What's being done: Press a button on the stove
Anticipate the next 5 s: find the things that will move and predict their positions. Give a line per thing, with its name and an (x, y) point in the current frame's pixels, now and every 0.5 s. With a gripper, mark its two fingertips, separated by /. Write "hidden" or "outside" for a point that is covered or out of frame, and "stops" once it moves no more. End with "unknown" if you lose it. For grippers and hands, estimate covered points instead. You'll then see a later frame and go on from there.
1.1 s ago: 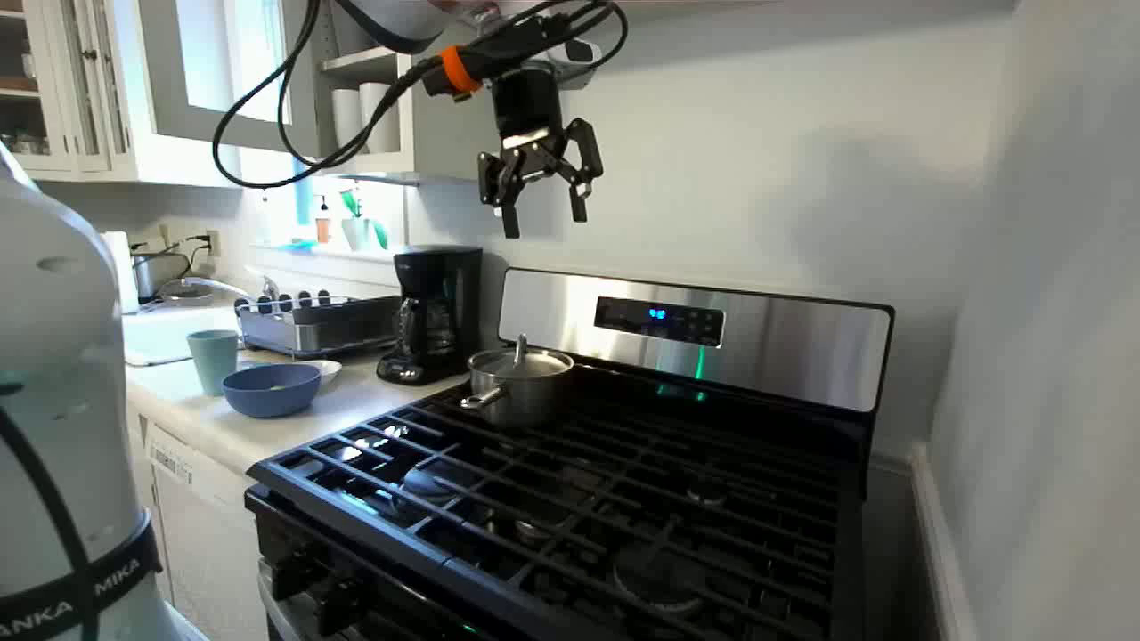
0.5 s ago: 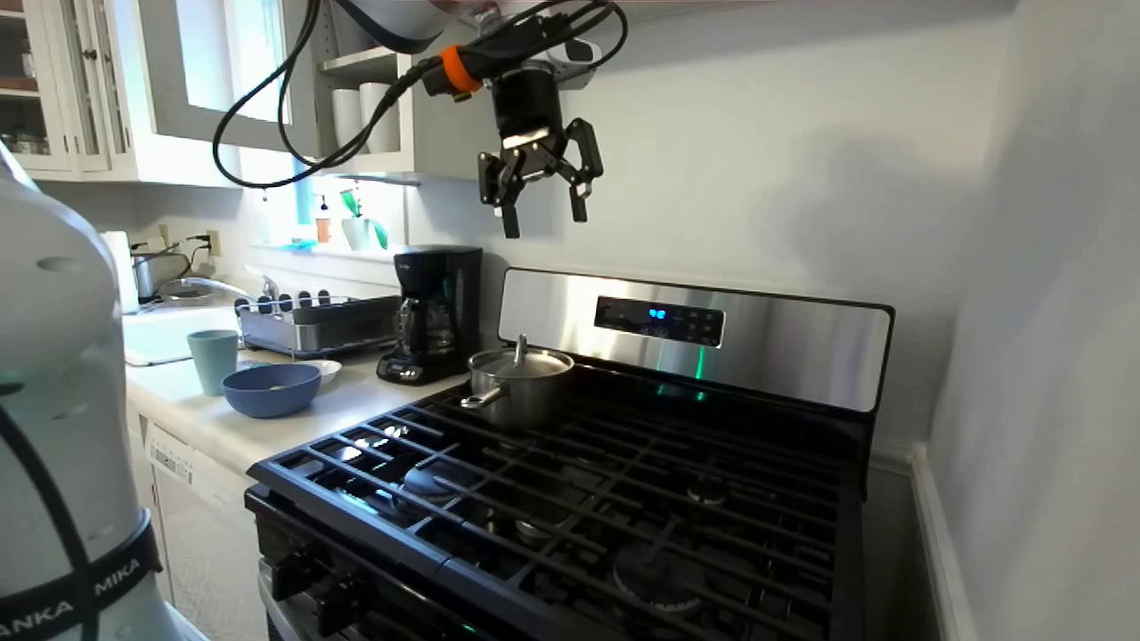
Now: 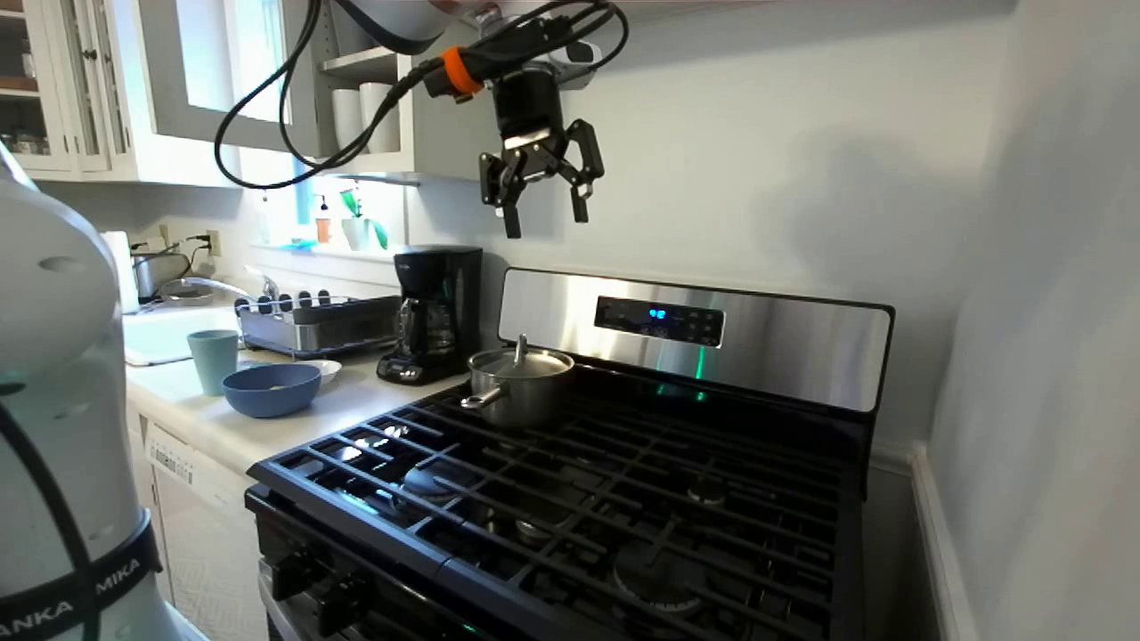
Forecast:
gripper: (582, 221)/(520, 237) (631, 253)/(570, 260) (656, 293)/(598, 292) (685, 301)/(635, 300) (695, 300)/(676, 300) (690, 302)/(689, 302) (686, 310)/(685, 310) (697, 318)/(696, 318) (704, 319)/(704, 319) stops

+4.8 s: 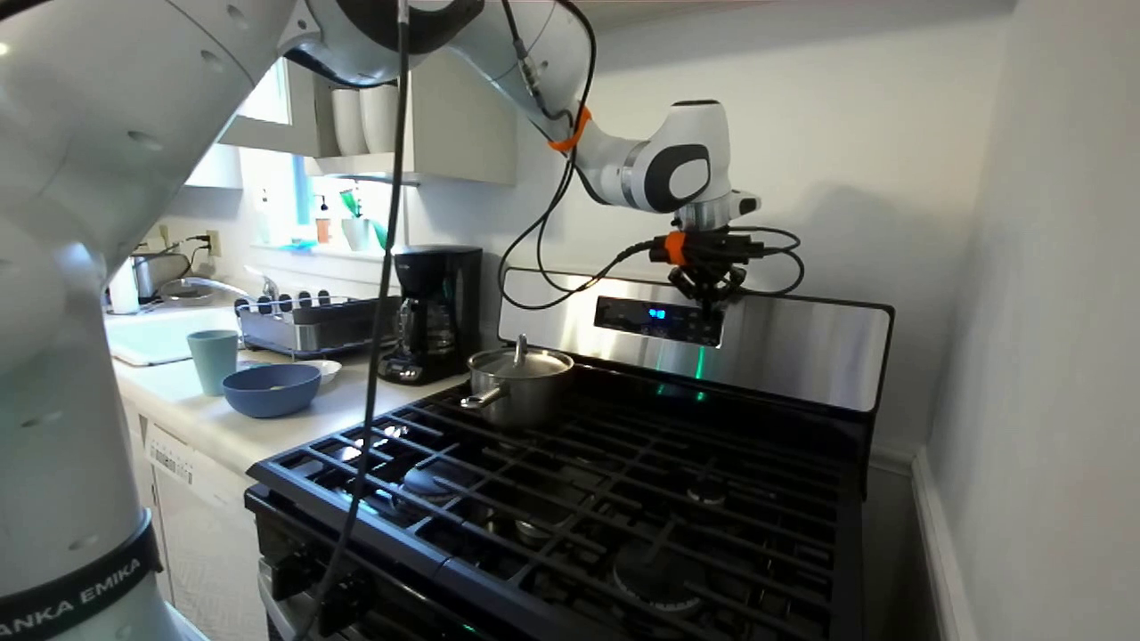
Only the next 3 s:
gripper: (709, 318)/(708, 318) (710, 322)/(709, 322) (710, 322)/(709, 322) (708, 326)/(708, 326) (701, 324)/(701, 324) (655, 314)/(649, 312) (621, 310)/(583, 302)

